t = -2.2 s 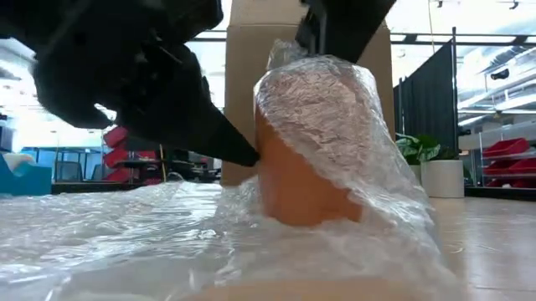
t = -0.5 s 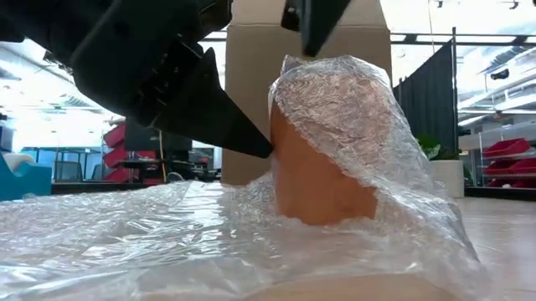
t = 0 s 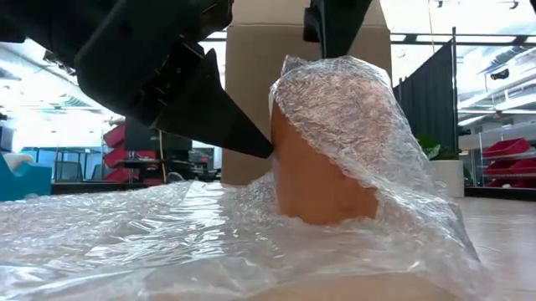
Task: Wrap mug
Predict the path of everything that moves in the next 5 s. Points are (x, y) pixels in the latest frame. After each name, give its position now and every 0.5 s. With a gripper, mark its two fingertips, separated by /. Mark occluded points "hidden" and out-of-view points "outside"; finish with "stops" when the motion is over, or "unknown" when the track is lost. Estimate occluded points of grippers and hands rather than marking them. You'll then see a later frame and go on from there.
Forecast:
orange mug: (329, 148) (331, 148) (343, 150) (346, 149) (349, 149) (357, 148) (369, 145) (369, 148) (369, 148) (375, 146) (378, 146)
bubble wrap sheet: (254, 212) (255, 212) (264, 214) (265, 214) (267, 213) (272, 213) (281, 214) (283, 216) (283, 216) (286, 212) (288, 212)
left gripper: (268, 157)/(274, 149) (269, 156)/(275, 148) (273, 150)/(279, 141) (279, 139)/(286, 129) (285, 128)/(293, 118) (297, 108)/(307, 96) (295, 121)/(308, 99) (297, 136)/(309, 123) (297, 136)/(309, 123) (296, 137)/(308, 125) (292, 147)/(302, 135)
right gripper: (326, 71)/(334, 75) (314, 87)/(327, 92) (339, 105)/(356, 109) (334, 94)/(349, 98) (329, 83)/(341, 88) (354, 60)/(363, 64) (356, 95)/(372, 98) (354, 48)/(363, 54) (345, 84)/(359, 89) (352, 94)/(370, 97) (375, 45)/(385, 50)

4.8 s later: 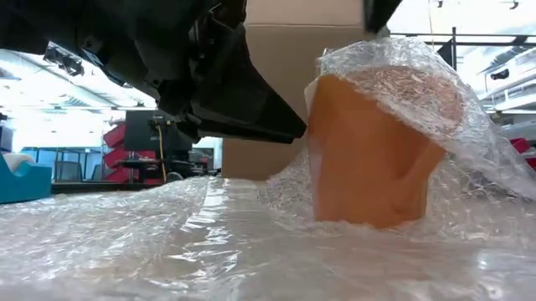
orange mug: (378, 146) (378, 146) (378, 145) (378, 144) (361, 137) (324, 136) (303, 151) (294, 157) (291, 160) stops
bubble wrap sheet: (288, 212) (288, 212) (285, 209) (282, 205) (250, 194) (197, 185) (179, 188) (172, 183) (174, 176) (176, 169) (173, 157)
left gripper: (296, 140)/(307, 128) (286, 156)/(296, 145) (282, 159)/(290, 149) (277, 162)/(285, 153) (247, 185)/(254, 174) (203, 212)/(211, 203) (162, 187)/(179, 187) (132, 157)/(160, 159) (194, 147)/(214, 145) (255, 138)/(268, 132) (261, 123)/(275, 118)
right gripper: (367, 28)/(374, 33) (387, 71)/(402, 75) (373, 92)/(392, 95) (360, 113)/(381, 114) (340, 124)/(362, 129) (311, 128)/(331, 142) (289, 142)/(309, 158) (283, 150)/(303, 166) (286, 154)/(306, 171) (289, 159)/(310, 176) (291, 158)/(312, 174)

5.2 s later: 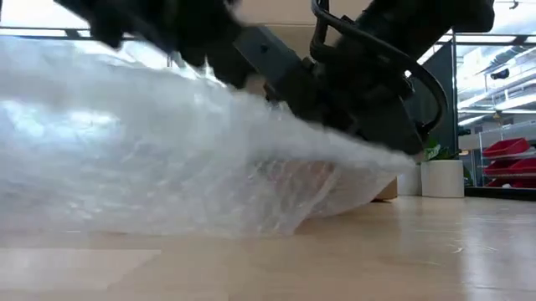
orange mug: (291, 163) (291, 163) (291, 163) (291, 163) (289, 163) (278, 164) (281, 164) (283, 164) hidden hidden hidden
bubble wrap sheet: (172, 152) (188, 166) (201, 167) (218, 159) (224, 154) (200, 150) (216, 150) (228, 147) (254, 146) (260, 146) (260, 146)
cardboard box: (308, 94) (301, 96) (298, 97) (296, 97) stops
left gripper: (264, 117)/(278, 113) (218, 121)/(239, 117) (224, 138)/(255, 132) (224, 146)/(260, 140) (225, 145)/(260, 140) (223, 141)/(256, 135) (228, 137)/(261, 132) (237, 134)/(267, 130) (249, 130)/(275, 126) stops
right gripper: (291, 157)/(312, 174) (293, 157)/(314, 174) (293, 157)/(314, 174) (293, 157)/(314, 174) (288, 158)/(308, 174) (274, 160)/(293, 176) (282, 159)/(301, 176) (288, 159)/(307, 176) (282, 159)/(302, 174) stops

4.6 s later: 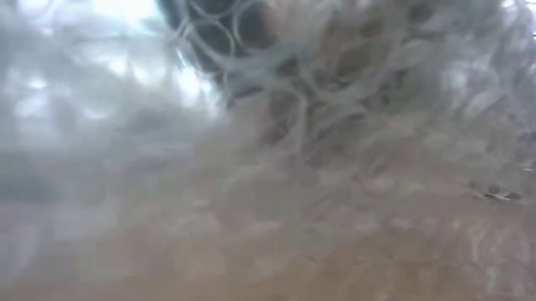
left gripper: (251, 130)/(276, 125) (251, 130)/(276, 125) (255, 130)/(281, 125) (255, 130)/(281, 125) (243, 134)/(268, 130) (240, 135)/(264, 131) (239, 135)/(261, 131) (247, 134)/(265, 130) stops
right gripper: (281, 159)/(300, 174) (281, 159)/(300, 174) (281, 159)/(300, 174) (272, 159)/(291, 174) (251, 163)/(264, 180) (249, 163)/(261, 180) (247, 163)/(260, 180) (272, 163)/(285, 177) (310, 167)/(322, 174) (306, 138)/(322, 150) (383, 135)/(398, 148)

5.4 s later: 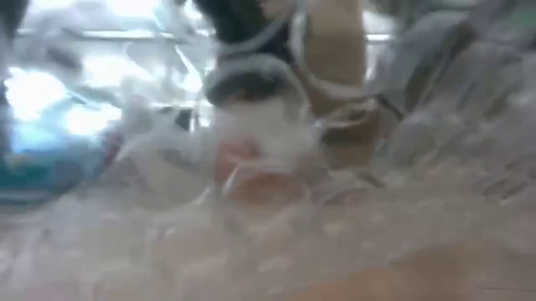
orange mug: (252, 159) (246, 159) (239, 158) (239, 159) (229, 159) (218, 160) (210, 162) (203, 162) (185, 161) (155, 159) (119, 156)
bubble wrap sheet: (264, 155) (264, 159) (283, 219) (276, 219) (269, 210) (271, 189) (264, 188) (249, 213) (260, 177) (259, 168) (253, 173)
left gripper: (251, 134)/(268, 130) (250, 135)/(266, 131) (242, 144)/(260, 137) (238, 147)/(256, 140) (225, 153)/(243, 144) (209, 158)/(228, 149) (196, 161)/(217, 152) (185, 162)/(208, 149) (166, 154)/(189, 143) (147, 145)/(170, 135) (129, 137)/(153, 128)
right gripper: (373, 142)/(387, 155) (266, 176)/(280, 182) (258, 195)/(270, 194) (310, 197)/(320, 200) (363, 195)/(375, 195) (378, 180)/(396, 183) (336, 205)/(358, 207) (353, 174)/(365, 184) (349, 181)/(363, 190) (332, 168)/(349, 181) (236, 154)/(251, 167)

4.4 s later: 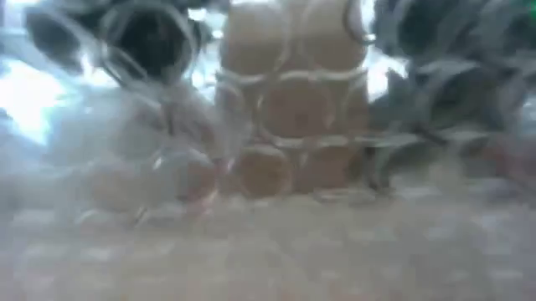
orange mug: (162, 160) (126, 157) (99, 156) (93, 156) (93, 157) (91, 159) (93, 162) (130, 154) (194, 122) (258, 80) (302, 43)
bubble wrap sheet: (260, 167) (254, 172) (251, 176) (251, 176) (251, 159) (248, 158) (214, 185) (194, 189) (201, 181) (215, 178) (232, 177)
left gripper: (151, 146)/(173, 136) (132, 138)/(156, 130) (113, 134)/(137, 125) (103, 135)/(128, 127) (104, 141)/(129, 132) (108, 144)/(135, 134) (90, 106)/(107, 95) (42, 42)/(62, 40) outside outside outside
right gripper: (352, 171)/(368, 184) (255, 157)/(271, 170) (176, 89)/(191, 100) (117, 102)/(133, 118) (95, 148)/(111, 171) (82, 159)/(99, 184) (78, 157)/(94, 184) (107, 146)/(122, 172) (168, 111)/(182, 137) (235, 66)/(248, 91) (281, 27)/(294, 53)

